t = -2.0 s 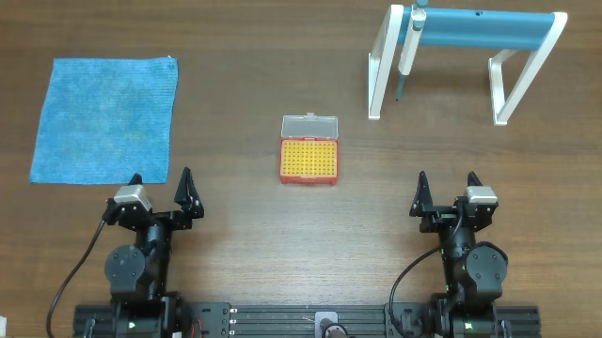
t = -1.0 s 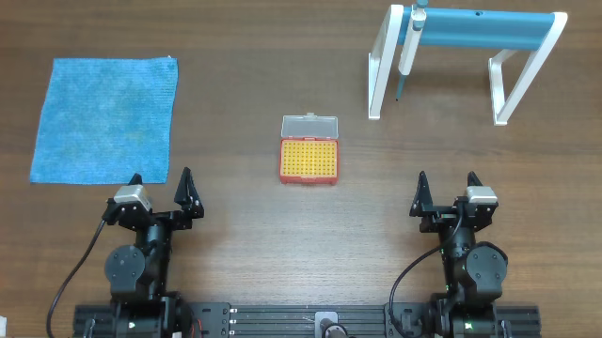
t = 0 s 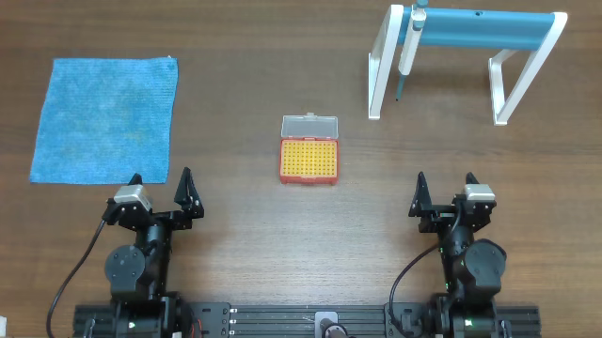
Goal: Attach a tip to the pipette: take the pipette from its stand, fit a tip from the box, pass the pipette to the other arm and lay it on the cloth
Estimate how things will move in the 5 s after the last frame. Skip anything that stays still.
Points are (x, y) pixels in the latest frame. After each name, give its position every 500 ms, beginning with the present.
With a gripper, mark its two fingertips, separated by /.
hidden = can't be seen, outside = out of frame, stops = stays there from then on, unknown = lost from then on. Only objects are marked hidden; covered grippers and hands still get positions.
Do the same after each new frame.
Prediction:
white and blue pipette: (410, 44) (410, 44) (410, 44) (411, 44) (420, 43) (422, 43) (391, 61) (313, 126) (310, 125) stops
robot's right gripper: (423, 174)/(466, 175) (412, 96)/(456, 95) (401, 61)/(443, 60) (398, 52)/(439, 52) (416, 48)/(421, 48) (417, 46)/(422, 46) (374, 64)/(380, 63) (300, 128)/(304, 124) stops

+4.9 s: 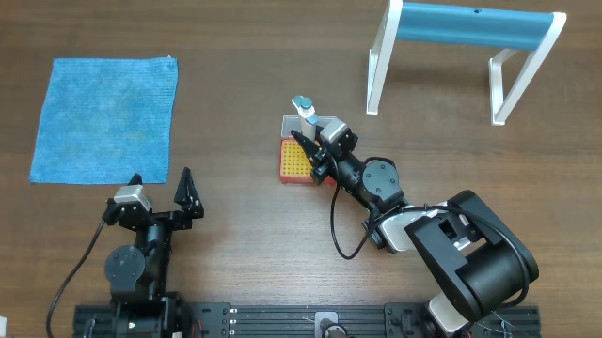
white and blue pipette: (308, 124) (308, 125) (307, 125) (309, 124) (305, 128) (305, 148) (307, 154) (308, 153) (303, 158) (299, 162) (300, 162)
yellow pipette tip: hidden hidden hidden hidden (323, 197) (322, 226) (316, 239) (314, 239) (313, 244) (311, 250) (309, 250)
robot's left gripper: (139, 170)/(184, 165) (139, 170)/(184, 165) (139, 170)/(184, 165) (139, 170)/(184, 165) (139, 170)/(184, 165) (139, 170)/(184, 165) (212, 183)/(224, 184) (237, 176)/(235, 174) (315, 128)/(316, 138) (310, 134)/(308, 146) (308, 141)/(307, 142)
robot's right gripper: (298, 127)/(302, 124) (298, 128)/(301, 124) (296, 127)/(300, 123) (298, 129)/(302, 125) (287, 132)/(290, 127) (297, 170)/(301, 167) (297, 170)/(301, 168) (296, 168)/(300, 166) (288, 177)/(291, 175) stops

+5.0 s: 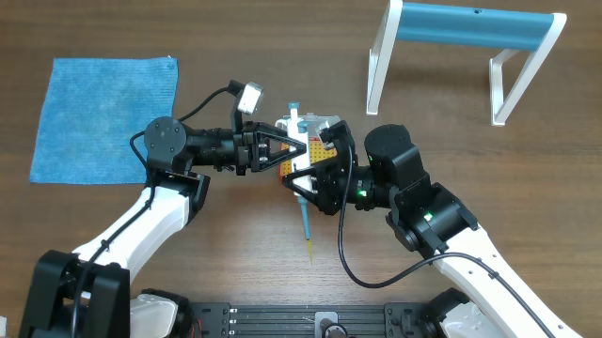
white and blue pipette: (300, 162) (283, 147) (224, 141) (147, 172) (110, 177) (108, 147) (105, 117) (101, 110) (97, 109) stops
yellow pipette tip: (309, 250) (301, 232) (259, 219) (188, 255) hidden hidden hidden hidden (84, 172) stops
robot's left gripper: (308, 141)/(307, 142) (287, 124)/(286, 125) (236, 135)/(239, 131) (110, 163)/(117, 159) (84, 159)/(92, 156) (74, 75)/(82, 75) (104, 84)/(110, 85) (83, 99)/(126, 102) (23, 85)/(91, 71) (95, 305)/(164, 302) (98, 315)/(167, 314)
robot's right gripper: (287, 178)/(291, 177) (284, 172)/(309, 161) (291, 165)/(312, 153) (294, 157)/(318, 147) (302, 145)/(331, 138) (324, 136)/(359, 131) (326, 134)/(360, 130) (327, 132)/(362, 129) (391, 160)/(437, 150) (435, 233)/(483, 224) (439, 232)/(486, 227)

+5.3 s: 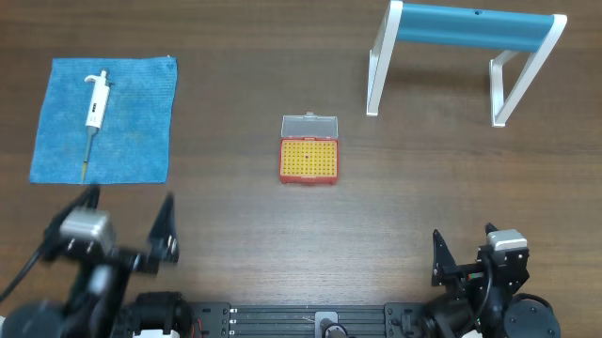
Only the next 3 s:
robot's left gripper: (96, 190)/(166, 201) (139, 163)/(193, 168) (145, 165)/(196, 170) stops
robot's right gripper: (439, 232)/(486, 226) (439, 232)/(486, 227) (439, 232)/(486, 227) (461, 191)/(509, 197) (431, 172)/(471, 175) stops

